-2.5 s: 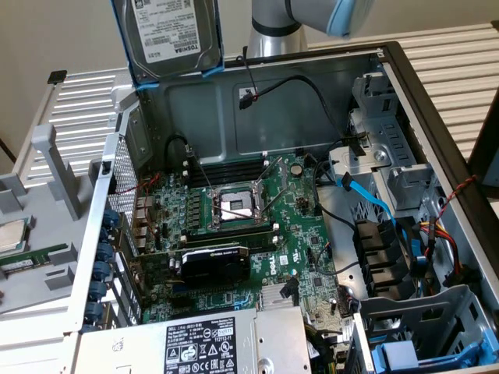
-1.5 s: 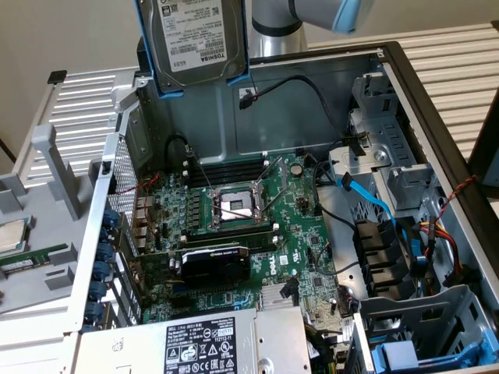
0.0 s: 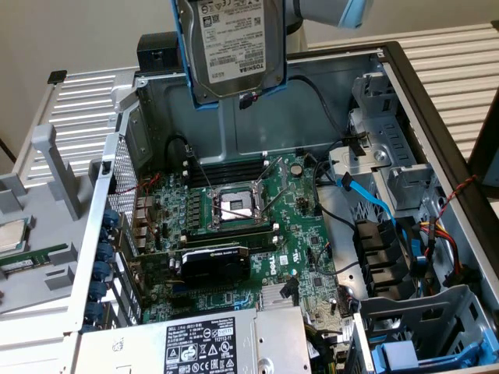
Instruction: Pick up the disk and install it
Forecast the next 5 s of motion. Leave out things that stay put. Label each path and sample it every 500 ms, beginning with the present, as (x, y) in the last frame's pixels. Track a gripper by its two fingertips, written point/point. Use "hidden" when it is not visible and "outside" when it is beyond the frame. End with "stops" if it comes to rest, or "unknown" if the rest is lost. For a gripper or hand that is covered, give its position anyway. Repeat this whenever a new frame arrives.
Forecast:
hard disk in blue caddy: (232, 41) (246, 42) (260, 43) (274, 42) (287, 34) (299, 29) (306, 35) (314, 41) (324, 45) (344, 47) (360, 51)

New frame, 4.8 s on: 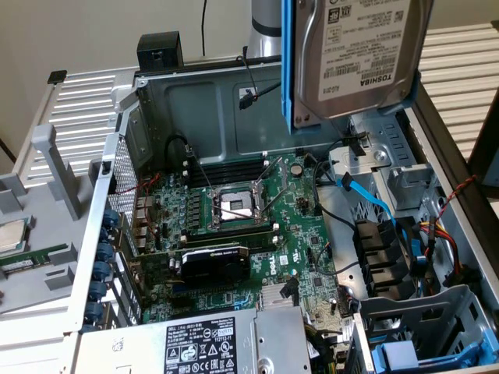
hard disk in blue caddy: (356, 48) (365, 56) (371, 59) (381, 61) (395, 66) (403, 77) (411, 83) (425, 89) (441, 94) (449, 103) (455, 113)
black Robotiq gripper: outside outside outside outside (374, 10)/(369, 2) (379, 26)/(373, 13) (388, 38)/(381, 23) (405, 46)/(397, 30) (430, 50)/(420, 34) (448, 63)/(437, 46) (464, 79)/(452, 60)

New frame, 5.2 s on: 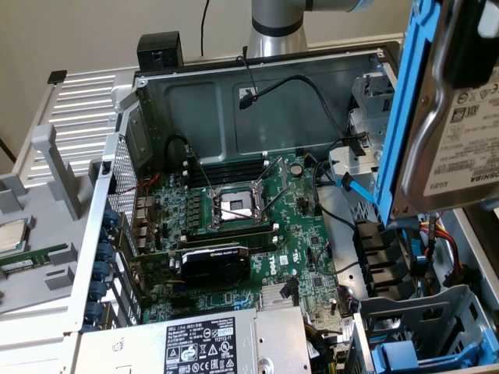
hard disk in blue caddy: (458, 117) (458, 129) (458, 131) (458, 131) (458, 131) (458, 135) (458, 148) (458, 158) (458, 172) (456, 188) (454, 205)
black Robotiq gripper: (470, 85)/(458, 66) (470, 106)/(458, 86) (469, 110)/(456, 90) (469, 110)/(456, 90) (469, 110)/(456, 90) (469, 115)/(457, 94) (468, 130)/(455, 109) (467, 143)/(455, 122) (466, 160)/(453, 138) (462, 179)/(450, 156) (458, 199)/(447, 176)

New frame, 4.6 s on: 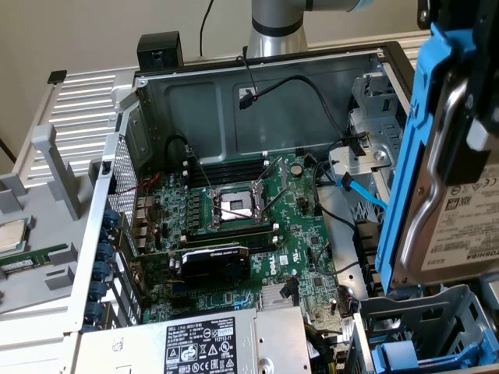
hard disk in blue caddy: (456, 192) (454, 209) (451, 224) (449, 238) (445, 244) (441, 243) (439, 244) (437, 245) (435, 246) stops
black Robotiq gripper: (462, 182)/(450, 160) (458, 204)/(446, 181) (454, 224)/(443, 200) (452, 241)/(440, 217) (448, 247)/(436, 223) (443, 246)/(432, 222) (441, 248)/(430, 224) (439, 249)/(428, 225) (437, 251)/(426, 226) stops

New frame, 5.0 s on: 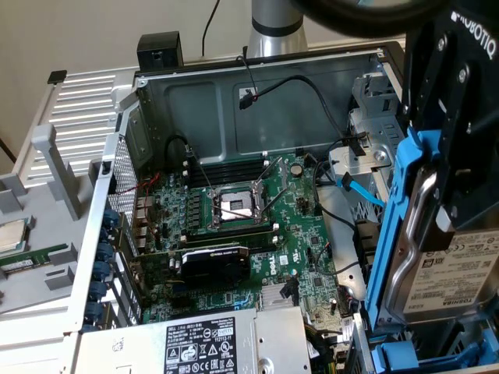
hard disk in blue caddy: (432, 245) (432, 245) (432, 247) (430, 249) (430, 250) (428, 250) (428, 251) (427, 252) (426, 254) (425, 257) (424, 260)
black Robotiq gripper: (434, 249)/(423, 225) (434, 249)/(423, 225) (434, 251)/(423, 227) (433, 254)/(422, 230) (432, 255)/(421, 231) (431, 255)/(420, 231) (430, 256)/(419, 232) (429, 258)/(418, 233) (428, 260)/(417, 236) (426, 264)/(416, 240) (425, 267)/(414, 243)

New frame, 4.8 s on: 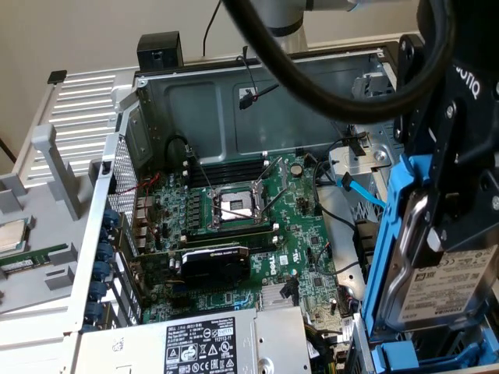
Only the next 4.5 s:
hard disk in blue caddy: (424, 259) (423, 261) (422, 264) (420, 308) (419, 325) stops
black Robotiq gripper: (425, 266)/(415, 242) (424, 268)/(414, 244) (423, 272)/(412, 247) (423, 276)/(405, 232) (423, 277)/(402, 226) (423, 277)/(402, 226) (423, 275)/(404, 224) (424, 272)/(405, 222) (425, 270)/(407, 220) (425, 268)/(408, 219)

